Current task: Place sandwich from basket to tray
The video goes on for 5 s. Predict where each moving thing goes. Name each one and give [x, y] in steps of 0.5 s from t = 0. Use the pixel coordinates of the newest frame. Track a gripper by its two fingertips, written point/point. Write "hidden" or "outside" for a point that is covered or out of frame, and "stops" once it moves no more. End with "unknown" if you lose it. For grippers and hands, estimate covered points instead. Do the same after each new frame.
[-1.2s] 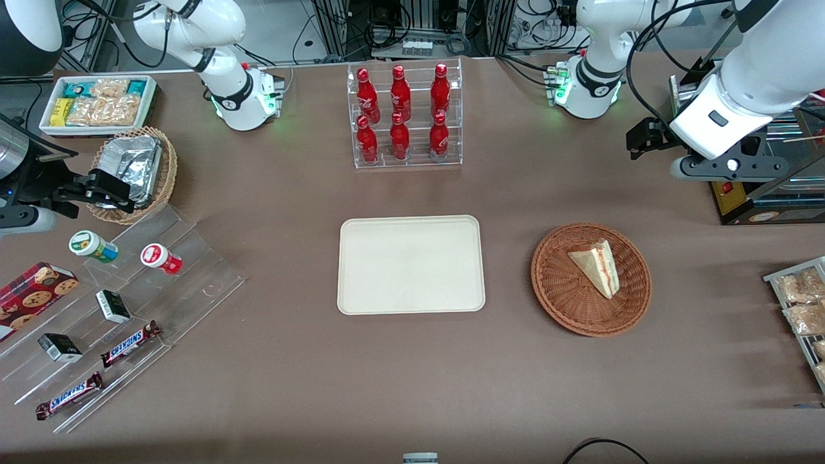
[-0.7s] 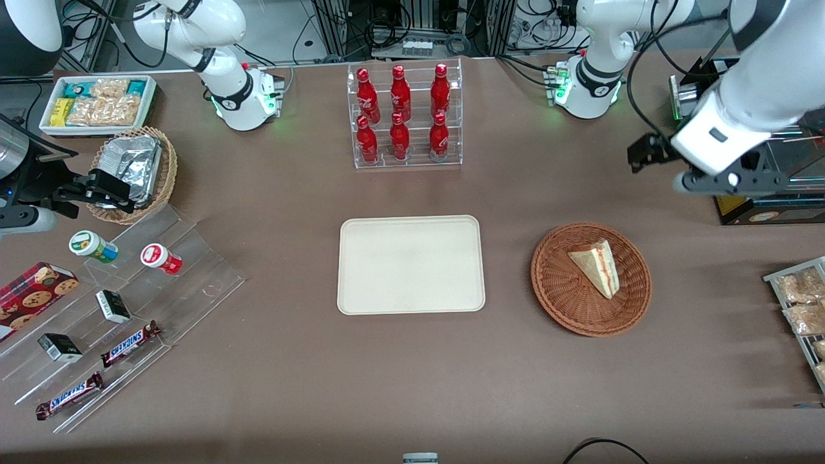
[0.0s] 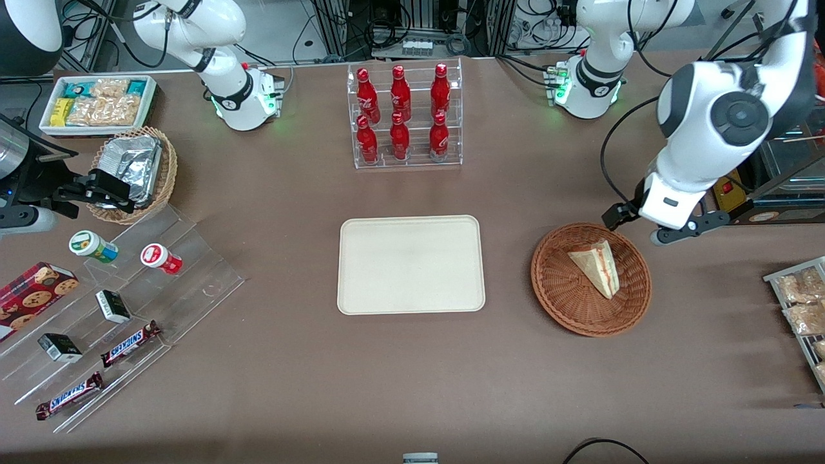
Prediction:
triangular sandwich: [596, 267] [596, 267] [596, 267] [596, 267] [602, 262] [613, 252] [596, 246] [543, 246] [504, 251] [470, 256] [449, 258]
gripper: [612, 226]/[651, 214] [599, 241]/[631, 223] [589, 259]/[619, 242] [587, 262]/[608, 250] [596, 255]/[604, 250] [623, 233]/[628, 231] [596, 224]/[602, 223] [540, 219]/[547, 219] [491, 226]/[497, 226] [466, 237]/[471, 237] [443, 239]/[448, 239]

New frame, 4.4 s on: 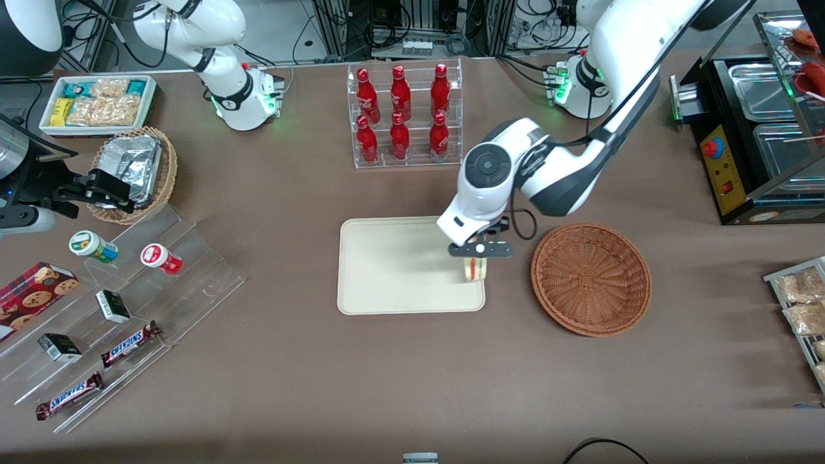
triangular sandwich: [474, 255] [453, 257] [438, 260] stops
gripper: [472, 235]/[478, 235] [447, 237]/[453, 237] [439, 244]/[444, 245] [439, 251]/[444, 251] [433, 252]/[448, 253] [421, 254]/[456, 254] [430, 244]/[468, 238] [453, 229]/[497, 218] [522, 217]/[572, 216] [620, 203]/[677, 206] [663, 160]/[721, 156]

